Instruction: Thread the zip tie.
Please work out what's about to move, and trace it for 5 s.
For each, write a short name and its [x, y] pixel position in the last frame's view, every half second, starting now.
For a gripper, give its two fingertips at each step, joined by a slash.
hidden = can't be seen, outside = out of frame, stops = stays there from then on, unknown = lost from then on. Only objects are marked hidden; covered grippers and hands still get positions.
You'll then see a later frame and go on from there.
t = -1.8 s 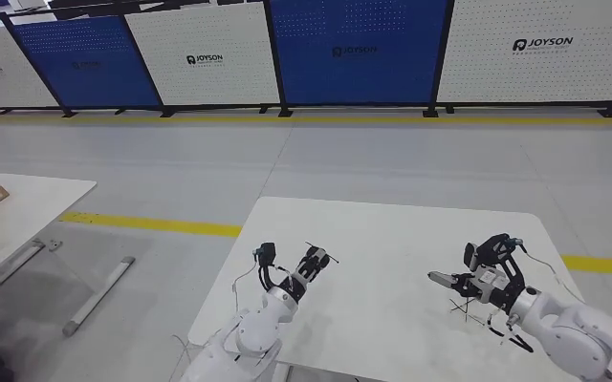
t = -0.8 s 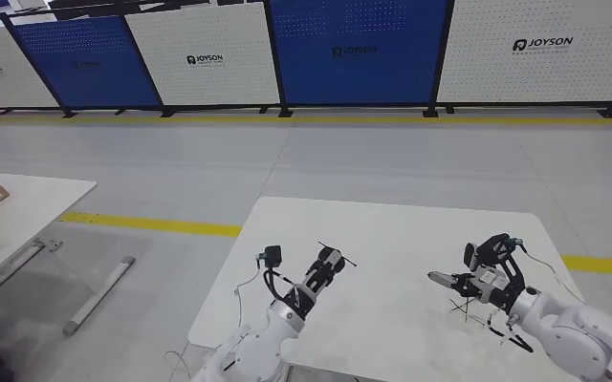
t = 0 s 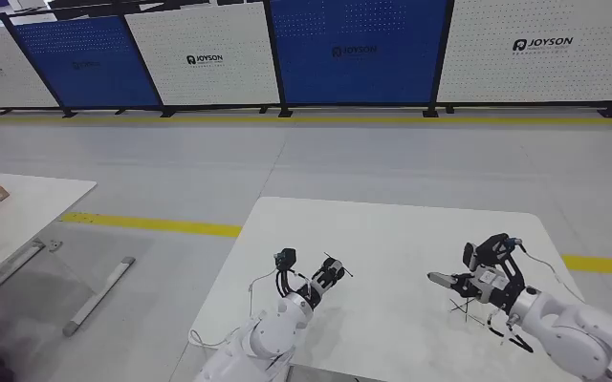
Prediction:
robot's right gripper: [428, 275]/[464, 249] [444, 272]/[483, 252] [447, 272]/[487, 258] [452, 288]/[496, 282] [443, 286]/[492, 288] [437, 292]/[485, 295] [435, 296]/[478, 296] [436, 291]/[479, 294] [447, 287]/[492, 300] [444, 287]/[486, 300] [454, 292]/[477, 300]

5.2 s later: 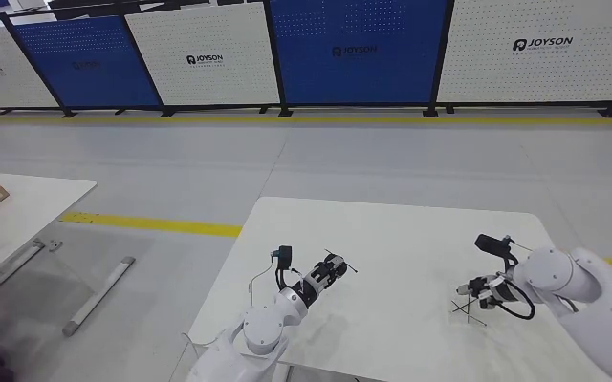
black zip tie: [470, 304] [470, 304] [470, 304] [469, 302] [469, 296] [475, 291] [474, 286] [472, 283] [470, 270] [449, 272] [434, 275]
robot's right gripper: [455, 291]/[481, 300] [453, 290]/[477, 298] [459, 294]/[470, 298] [464, 298]/[467, 298] [464, 295]/[465, 295] [475, 287]/[475, 288] [474, 283]/[474, 283] [472, 276]/[473, 277] [470, 268]/[471, 268] [435, 269]/[435, 269] [435, 269]/[435, 269]

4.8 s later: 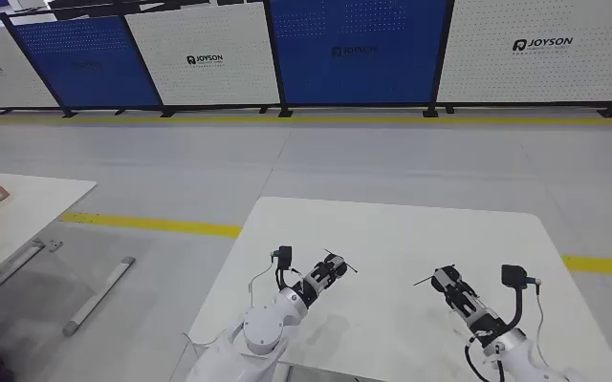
black zip tie: [341, 260] [336, 254] [336, 251] [336, 251] [336, 251] [336, 252] [341, 256] [344, 260] [347, 266] [348, 271] [346, 264]
black zip tie: [434, 275] [434, 275] [428, 270] [409, 258] [392, 262] [393, 273] [405, 270] [411, 267] stops
robot's left gripper: [343, 255]/[343, 255] [339, 249]/[339, 249] [339, 247]/[339, 247] [339, 247]/[339, 247] [339, 247]/[339, 247] [339, 247]/[339, 247] [347, 254]/[347, 254] [347, 253]/[347, 253] [353, 271]/[354, 271] [353, 270]/[353, 270] [348, 259]/[349, 259]
robot's right gripper: [435, 269]/[435, 269] [435, 269]/[435, 269] [435, 269]/[435, 269] [403, 251]/[403, 252] [396, 254]/[396, 254] [391, 269]/[391, 269] [391, 269]/[391, 269] [412, 262]/[412, 263] stops

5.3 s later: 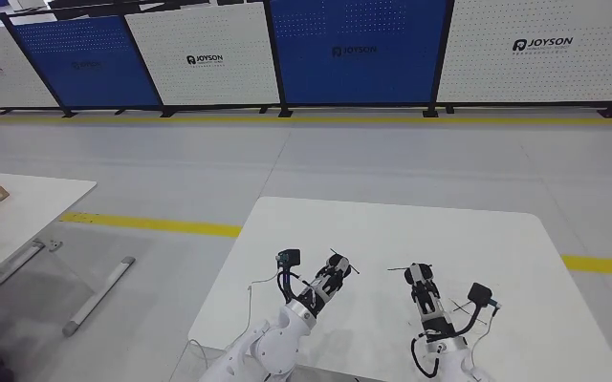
black zip tie: [410, 267] [388, 276] [388, 276] [387, 275] [386, 271] [383, 269] [379, 267] [377, 265] stops
robot's right gripper: [412, 263]/[412, 263] [390, 271]/[390, 271] [394, 271]/[394, 271] [390, 270]/[390, 270] [390, 269]/[390, 269] [382, 264]/[382, 264] [380, 261]/[380, 261] stops

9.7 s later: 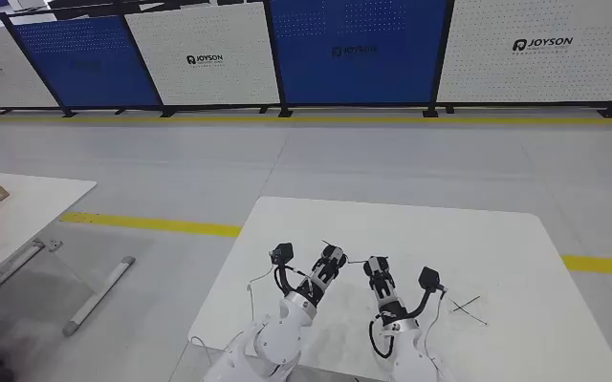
black zip tie: [337, 250] [340, 250] [341, 250] [341, 250] [341, 250] [340, 251] [340, 255] [340, 260] stops
robot's left gripper: [342, 246]/[342, 246] [347, 247]/[347, 247] [344, 245]/[344, 244] [346, 246]/[346, 246] [344, 246]/[345, 246] [345, 247]/[345, 246] [345, 248]/[347, 247] [345, 251]/[349, 249] [347, 255]/[354, 251] [352, 256]/[352, 256] [354, 256]/[354, 256]

